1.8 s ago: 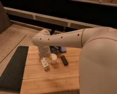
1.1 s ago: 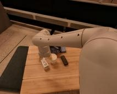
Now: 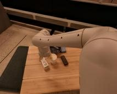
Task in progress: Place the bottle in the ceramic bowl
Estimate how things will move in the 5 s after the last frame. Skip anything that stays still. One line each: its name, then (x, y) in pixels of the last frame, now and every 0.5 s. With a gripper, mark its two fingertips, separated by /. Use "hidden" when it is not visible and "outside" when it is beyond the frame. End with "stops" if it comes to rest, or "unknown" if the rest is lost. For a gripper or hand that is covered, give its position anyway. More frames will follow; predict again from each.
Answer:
small white labeled bottle: (44, 62) (44, 62) (44, 62) (44, 62) (44, 62) (44, 62) (44, 62) (44, 62) (43, 62) (42, 62) (41, 59)
robot's right gripper: (41, 61)/(52, 59) (38, 55)/(49, 52) (37, 55)/(48, 52) (34, 57)/(44, 53) (33, 58)/(43, 55) (37, 59)/(46, 57) (38, 61)/(47, 58) (38, 63)/(46, 59) (37, 64)/(45, 60) (39, 63)/(42, 61) (38, 58)/(38, 58)

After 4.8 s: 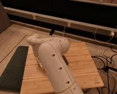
small white labeled bottle: (42, 62) (40, 54) (39, 46) (45, 41) (47, 41) (50, 41) (52, 41) (52, 43) (52, 45) (52, 47) (52, 47)
robot's right gripper: (40, 61)/(40, 60) (34, 52)/(34, 51) (39, 42)/(40, 42) (46, 38)/(46, 37) (46, 38)/(46, 38) (51, 38)/(52, 38) (51, 40)/(52, 40) (52, 44)/(53, 44) (51, 47)/(54, 46) (50, 47)/(54, 46) (50, 47)/(55, 46)

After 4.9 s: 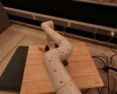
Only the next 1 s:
small white labeled bottle: (52, 47) (51, 44) (49, 35)
robot's right gripper: (50, 47)/(54, 46) (47, 40)/(54, 39) (43, 32)/(54, 32)

